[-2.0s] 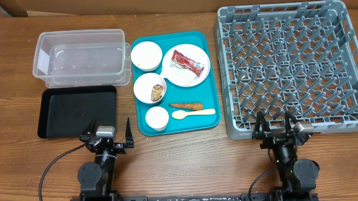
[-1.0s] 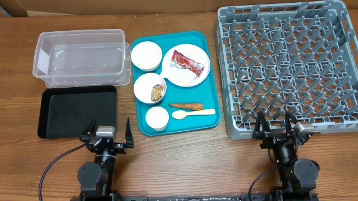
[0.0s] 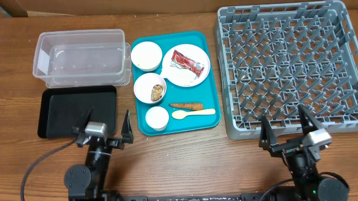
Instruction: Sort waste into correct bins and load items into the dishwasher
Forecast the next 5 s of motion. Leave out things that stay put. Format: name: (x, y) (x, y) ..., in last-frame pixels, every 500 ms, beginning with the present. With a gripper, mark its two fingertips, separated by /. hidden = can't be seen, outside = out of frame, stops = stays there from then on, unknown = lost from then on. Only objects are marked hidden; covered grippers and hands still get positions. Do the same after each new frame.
crumpled white napkin: (178, 73) (178, 73) (178, 73) (178, 73) (178, 73) (178, 73) hidden hidden (98, 37) (90, 43) (104, 51)
red snack wrapper: (187, 63) (187, 63) (187, 63) (187, 63) (187, 63) (187, 63) hidden hidden (190, 51) stops
robot's left gripper: (94, 106)/(127, 110) (106, 64)/(137, 72) (116, 41)/(146, 50) (131, 39)/(162, 49) (162, 44)/(185, 56) (180, 53)/(190, 75) (186, 67)/(186, 67) (183, 45)/(183, 45) (124, 23)/(124, 23) (80, 23)/(102, 21) (168, 27)/(191, 31)
robot's right gripper: (264, 117)/(300, 106) (268, 106)/(306, 93) (259, 99)/(292, 84) (257, 101)/(289, 85) (255, 98)/(285, 89) (248, 96)/(276, 90) (247, 95)/(275, 90) (247, 95)/(275, 90) (247, 97)/(275, 92) stops

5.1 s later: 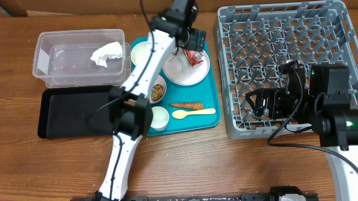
red snack wrapper: (190, 51) (187, 44) (184, 33) (107, 27) (92, 65) (91, 65) (91, 65) (91, 65) (91, 65) hidden hidden
white cup: (157, 118) (157, 118) (157, 118) (157, 118) (157, 118) (157, 118) (157, 118) (157, 118) (161, 114) (184, 85) (183, 78)
robot's left gripper: (176, 39)/(200, 42) (181, 58)/(197, 58) (184, 63)/(184, 63) (98, 33)/(99, 33) (84, 51)/(109, 46) (134, 56)/(164, 62) (154, 90)/(174, 94) (144, 115)/(157, 116) (151, 119)/(151, 119) (176, 85)/(176, 85) (178, 78)/(178, 78)
robot's right gripper: (247, 99)/(274, 95) (247, 100)/(274, 95) (247, 101)/(274, 97) (247, 100)/(274, 96) (247, 98)/(275, 93) (247, 101)/(274, 97) (247, 100)/(274, 96) (247, 100)/(274, 96) (246, 100)/(272, 96) (224, 82)/(239, 74) (191, 93)/(196, 73)

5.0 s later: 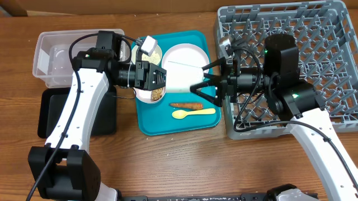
white cup: (183, 78) (182, 78) (206, 74) (246, 79) (247, 106) stops
pale pink bowl: (150, 88) (150, 88) (150, 88) (150, 88) (150, 88) (150, 88) (145, 88) (119, 86) (93, 84) (86, 89) (91, 97)
robot's left gripper: (178, 78)/(178, 78) (179, 78)/(179, 78) (183, 81)/(183, 80) (164, 86)/(171, 87) (144, 85)/(154, 87) (150, 85)/(163, 88) (162, 94)/(168, 96) (163, 97)/(163, 97) (137, 77)/(137, 77) (94, 88)/(95, 88) (89, 92)/(88, 91)
robot's right gripper: (192, 93)/(197, 73) (190, 88)/(194, 75) (217, 73)/(221, 65) (262, 87)/(278, 91) (244, 98)/(266, 102) (235, 74)/(260, 79) (233, 76)/(257, 81) (233, 76)/(257, 80) (233, 78)/(258, 82) (234, 81)/(259, 85) (234, 82)/(259, 86)

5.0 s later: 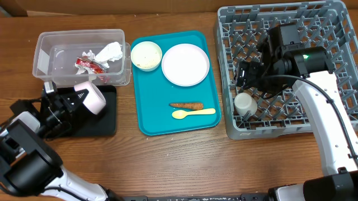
pale pink bowl: (91, 97) (94, 100) (97, 95) (131, 68) (154, 94) (154, 97) stops
white bowl: (147, 56) (147, 56) (147, 56) (147, 56) (147, 56) (147, 56) (146, 56) (146, 57) (144, 57) (134, 58) (112, 77)
robot's left gripper: (88, 91)/(88, 91) (89, 92)/(89, 92) (87, 88)/(87, 88) (137, 63)/(137, 63) (169, 99)/(169, 99) (163, 84)/(183, 89) (156, 56)/(172, 60) (158, 63)/(163, 64) (160, 61)/(160, 61) (152, 42)/(152, 42) (130, 78)/(130, 78)

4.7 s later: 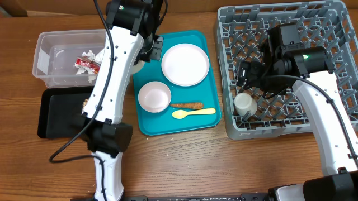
white bowl: (130, 59) (96, 94) (83, 100) (76, 100) (70, 101) (78, 84) (110, 54) (144, 50) (144, 62) hidden (147, 65)
white rice: hidden (85, 103) (81, 108) (75, 115) (72, 118) stops
robot's left gripper: (146, 57)/(146, 57) (108, 86)/(108, 86) (88, 101)/(89, 101) (71, 91)/(71, 91) (58, 95)/(58, 95) (57, 94)/(57, 94) (157, 31)/(157, 31) (162, 56)/(162, 56) (157, 65)/(162, 67) (161, 57)/(176, 63) (180, 87)/(191, 99)

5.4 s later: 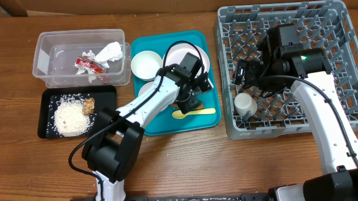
carrot: (187, 106) (187, 106) (188, 105) (187, 97) (164, 87) (109, 92) (78, 98) (83, 107) (87, 116) stops
robot's left gripper: (185, 93)/(193, 107) (185, 101)/(190, 109) (189, 105)/(189, 106) (192, 96)/(193, 97) (173, 74)/(174, 75) (113, 75)/(115, 75) (79, 109)/(81, 108) (87, 121)/(93, 114) (75, 97)/(85, 90) (136, 71)/(157, 76) (117, 67)/(147, 69)
robot's right gripper: (233, 80)/(261, 84) (233, 80)/(261, 84) (234, 81)/(261, 86) (234, 83)/(262, 87) (234, 83)/(262, 87) (234, 83)/(262, 87) (234, 83)/(262, 87) (234, 83)/(262, 87) (234, 82)/(261, 86) (224, 71)/(248, 74) (173, 74)/(196, 76)

